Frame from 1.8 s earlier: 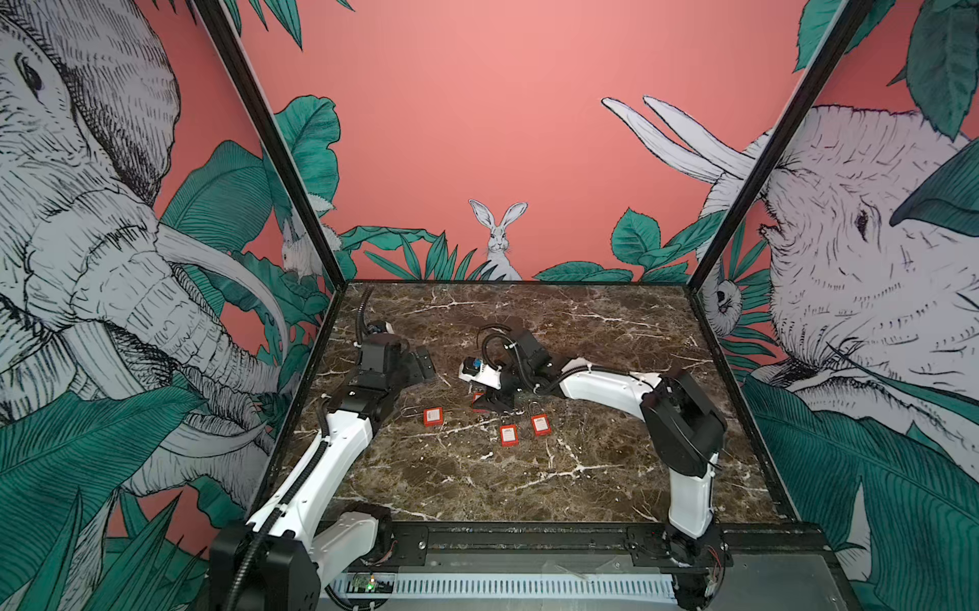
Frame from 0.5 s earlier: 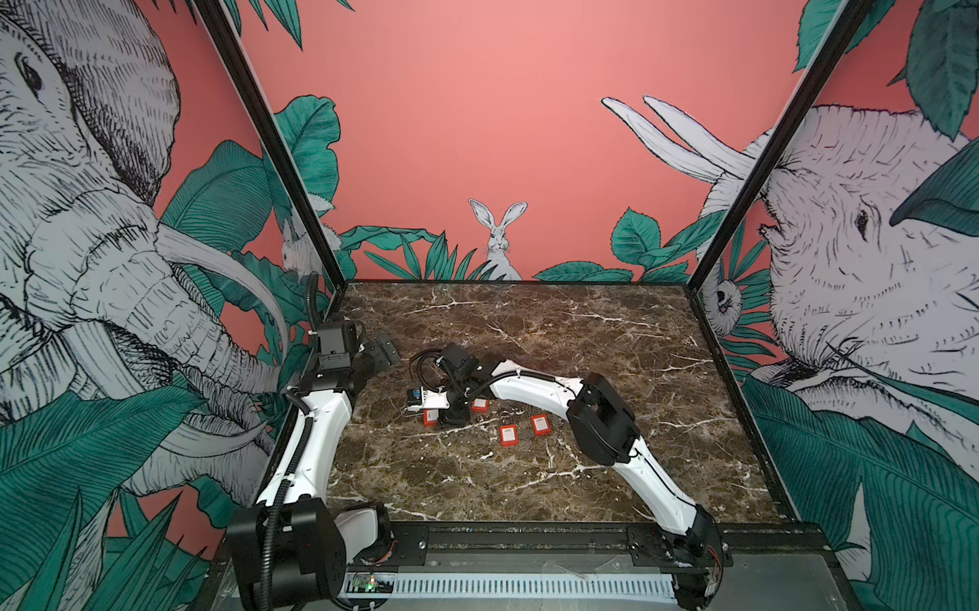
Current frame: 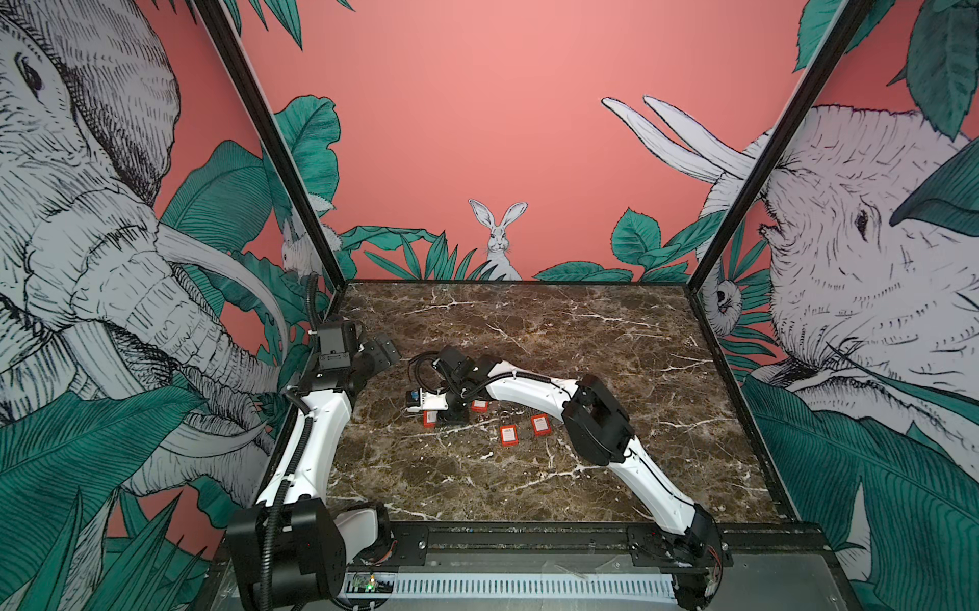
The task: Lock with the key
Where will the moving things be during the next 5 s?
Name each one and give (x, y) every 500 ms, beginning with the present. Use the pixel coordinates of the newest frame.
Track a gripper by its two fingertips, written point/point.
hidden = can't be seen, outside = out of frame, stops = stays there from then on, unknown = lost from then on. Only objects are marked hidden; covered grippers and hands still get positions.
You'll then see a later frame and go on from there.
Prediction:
red padlock with long shackle: (428, 417) (451, 396) (498, 367) (521, 355) (522, 358) (523, 359) (528, 358) (537, 365) stops
left gripper: (399, 360)/(390, 342) (407, 351)/(402, 331) (454, 358)/(447, 346) (486, 362)/(479, 355) (498, 361)/(493, 354) (502, 361)/(498, 354) (505, 364)/(502, 358) (513, 368)/(510, 362) (517, 369)/(514, 363) (522, 370)/(519, 364) (529, 372)/(525, 365)
right gripper: (434, 423)/(434, 412) (463, 403)/(465, 393) (509, 377)/(512, 367) (531, 366)/(534, 355) (531, 369)/(534, 358) (535, 371)/(539, 360) (543, 371)/(548, 360) (551, 372)/(554, 364) (550, 374)/(554, 364) stops

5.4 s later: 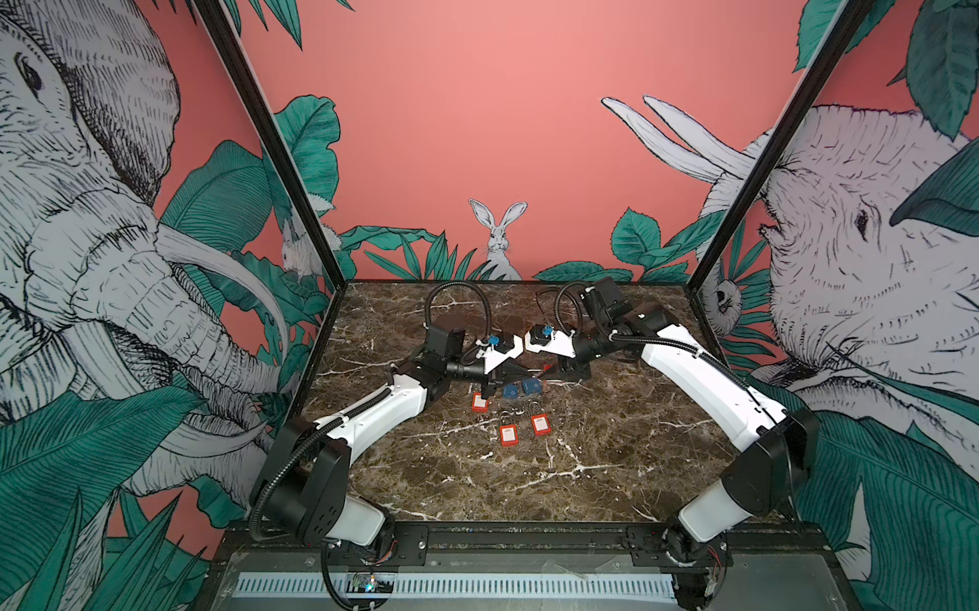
red padlock with long shackle: (543, 368) (548, 372) (552, 374) (552, 374) (547, 372) (533, 368) (501, 390) (473, 430) (467, 445) stops
left gripper: (534, 374)/(531, 368) (536, 375)/(533, 369) (537, 376)/(535, 370) (536, 375)/(535, 369) (531, 373)/(529, 367) (515, 369)/(514, 363) (487, 387)/(489, 381) (463, 422)/(468, 419) (460, 436)/(466, 434) (464, 437)/(471, 436) (467, 421)/(475, 420)
right gripper: (540, 379)/(546, 370) (561, 379)/(565, 371) (574, 379)/(577, 372) (570, 381)/(573, 374) (573, 384)/(576, 376) (582, 389)/(585, 381) (569, 382)/(574, 376) (557, 389)/(564, 383) (552, 396)/(558, 390) (546, 400)/(553, 393) (540, 404)/(546, 396)

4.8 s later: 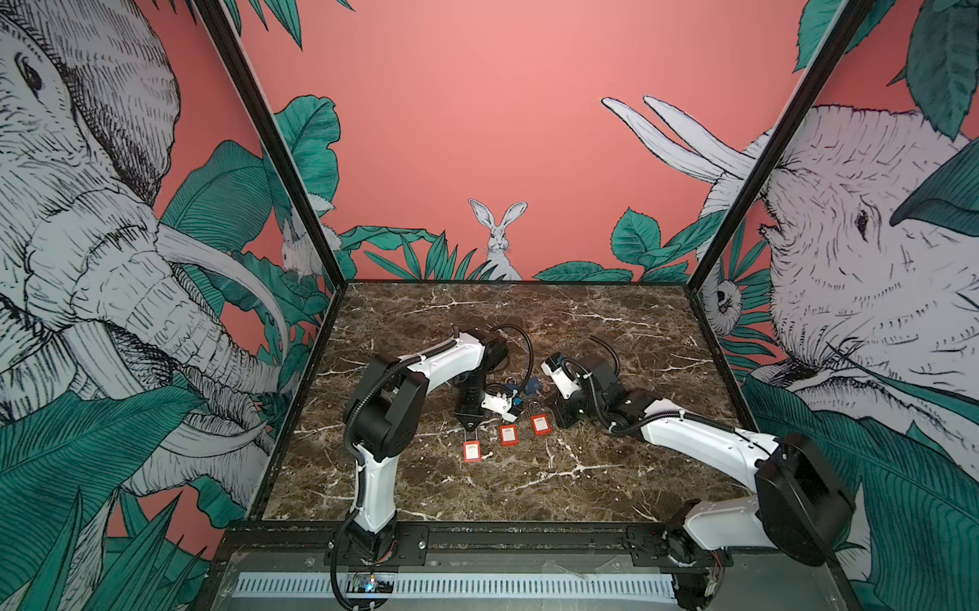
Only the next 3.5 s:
left gripper: (467, 432)/(474, 432) (469, 400)/(476, 396) (462, 367)/(459, 356) (455, 370)/(454, 359) (447, 372)/(447, 361) (424, 373)/(430, 358) (419, 394)/(421, 383) (421, 385)/(421, 371)
right gripper: (543, 403)/(549, 396) (535, 405)/(541, 397) (499, 426)/(505, 420) (489, 433)/(495, 426) (484, 436)/(490, 428) (516, 416)/(521, 407) (621, 398)/(621, 387) (623, 394)/(623, 383)

